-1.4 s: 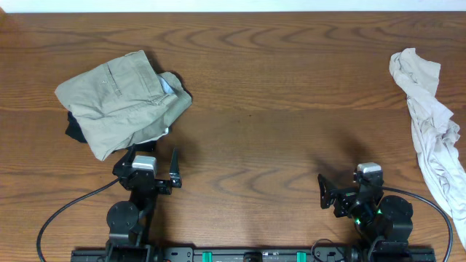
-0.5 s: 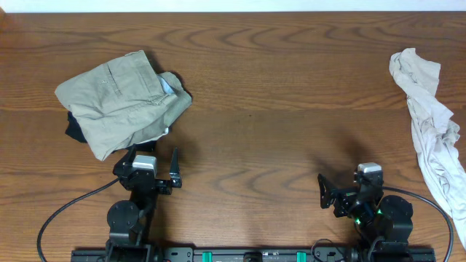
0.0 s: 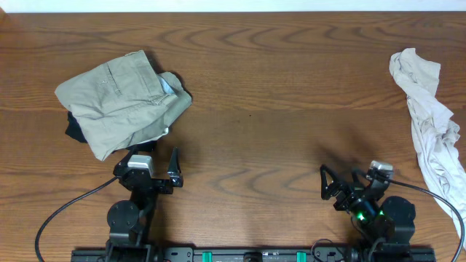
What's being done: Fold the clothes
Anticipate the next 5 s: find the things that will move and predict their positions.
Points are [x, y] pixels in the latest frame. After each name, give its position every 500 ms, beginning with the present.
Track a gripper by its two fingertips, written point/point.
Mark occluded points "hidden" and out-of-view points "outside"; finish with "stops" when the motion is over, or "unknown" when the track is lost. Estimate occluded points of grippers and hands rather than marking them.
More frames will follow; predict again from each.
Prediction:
white t-shirt: [435, 137] [435, 137] [435, 137] [435, 137] [435, 137] [435, 137] [408, 141] [362, 147] [324, 148] [322, 144] [322, 144]
robot's left gripper: [139, 147]/[176, 149] [134, 141]/[173, 144] [127, 103]/[170, 102] [143, 107]/[183, 107] [143, 108]/[184, 109] [143, 109]/[184, 110] [143, 106]/[184, 107] [133, 105]/[175, 104] [130, 104]/[173, 104] [142, 105]/[181, 104] [194, 116]/[211, 118]
robot's right gripper: [322, 166]/[350, 168] [321, 154]/[349, 151] [325, 91]/[358, 97] [383, 90]/[414, 104] [421, 98]/[442, 114] [429, 111]/[429, 111] [379, 69]/[379, 69] [248, 102]/[248, 102] [253, 92]/[267, 89] [284, 95]/[304, 94] [293, 96]/[294, 96]

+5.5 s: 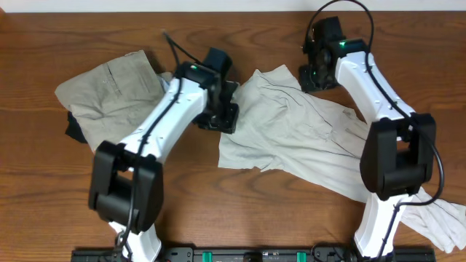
white t-shirt: [322, 144] [322, 144] [323, 143] [325, 138] [328, 132] [328, 132] [332, 132] [338, 131] [363, 120] [366, 113] [366, 113]
robot's left gripper: [221, 128]/[235, 131] [226, 140]/[232, 141] [223, 139]/[230, 141] [221, 145]/[228, 147] [221, 145]/[227, 147] [221, 145]/[228, 147] [221, 146]/[227, 148] [221, 146]/[227, 148] [221, 146]/[227, 148] [239, 120]/[257, 125] [256, 95]/[275, 100]
robot's right gripper: [300, 87]/[311, 85] [277, 106]/[291, 102] [295, 108]/[295, 108] [322, 60]/[322, 60] [374, 30]/[378, 30] [356, 73]/[378, 74] [340, 94]/[346, 95] [371, 82]/[371, 82] [417, 64]/[434, 72] [385, 79]/[404, 91] [367, 89]/[383, 101]

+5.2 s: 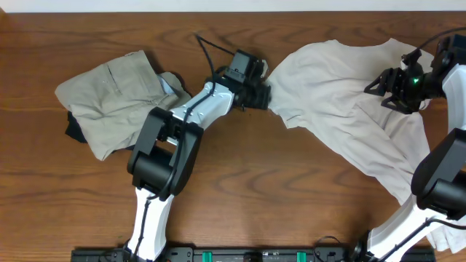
white t-shirt: [366, 113] [366, 113] [346, 113] [326, 113] [307, 113] [307, 113] [307, 113] [310, 113] [325, 108] [337, 102] [326, 103]
robot's left gripper: [253, 95]/[270, 98] [259, 94]/[266, 95] [220, 113]/[221, 113] [191, 108]/[192, 108] [189, 111]/[190, 111] stops
robot's right gripper: [363, 91]/[379, 103] [352, 91]/[368, 102] [353, 96]/[370, 106] [339, 119]/[358, 127] [350, 124]/[357, 126] [404, 109]/[407, 111] [388, 106]/[415, 121] [371, 144]/[376, 147] [411, 81]/[411, 81] [421, 73]/[453, 89] [390, 126]/[413, 140]

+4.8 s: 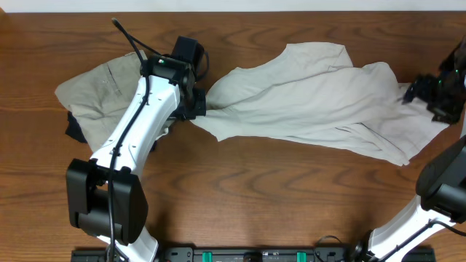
robot's right gripper: [401, 107]/[429, 122] [379, 145]/[400, 159] [392, 155]/[405, 162] [371, 140]/[384, 148] [391, 139]/[393, 140] [420, 115]/[432, 123] [387, 155]/[401, 164] [393, 137]/[401, 144] [425, 117]/[427, 118] [384, 130]/[395, 138] [347, 138]/[366, 146]

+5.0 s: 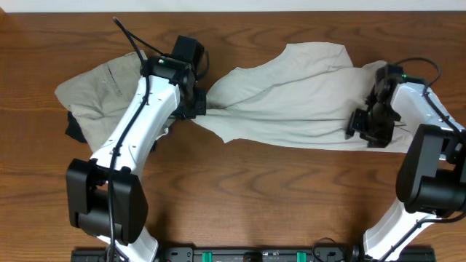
white t-shirt: [328, 105] [329, 107] [327, 109] [323, 111] [319, 113] [325, 112] [331, 111] [332, 111] [334, 111] stops
robot's right gripper: [347, 138]/[366, 146] [357, 146]/[357, 146] [319, 164]/[319, 164] [362, 142]/[384, 153] [377, 159]/[394, 173] [436, 136]/[436, 136] [426, 122]/[445, 140] [394, 148]/[414, 165] [387, 174]/[406, 193] [402, 173]/[402, 173] [431, 149]/[431, 149]

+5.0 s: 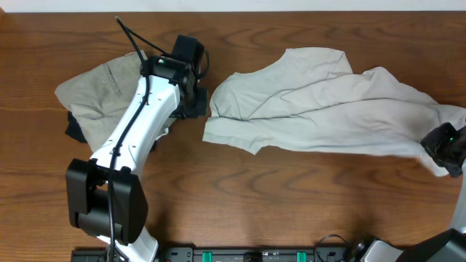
robot's left gripper: [189, 111]/[193, 112] [209, 114]/[214, 114] [205, 118]/[215, 120] [205, 118]/[216, 120] [205, 116]/[217, 118] [206, 115]/[217, 117] [205, 115]/[217, 117] [204, 115]/[218, 117] [204, 115]/[219, 117] [204, 115]/[219, 117] [210, 116]/[224, 118]
robot's right gripper: [431, 149]/[431, 149] [422, 150]/[429, 158] [413, 174]/[431, 199] [419, 182]/[422, 188] [423, 181]/[426, 185] [425, 170]/[435, 187] [428, 179]/[429, 181] [420, 193]/[420, 193] [441, 167]/[441, 167] [436, 152]/[436, 152] [441, 151]/[441, 152]

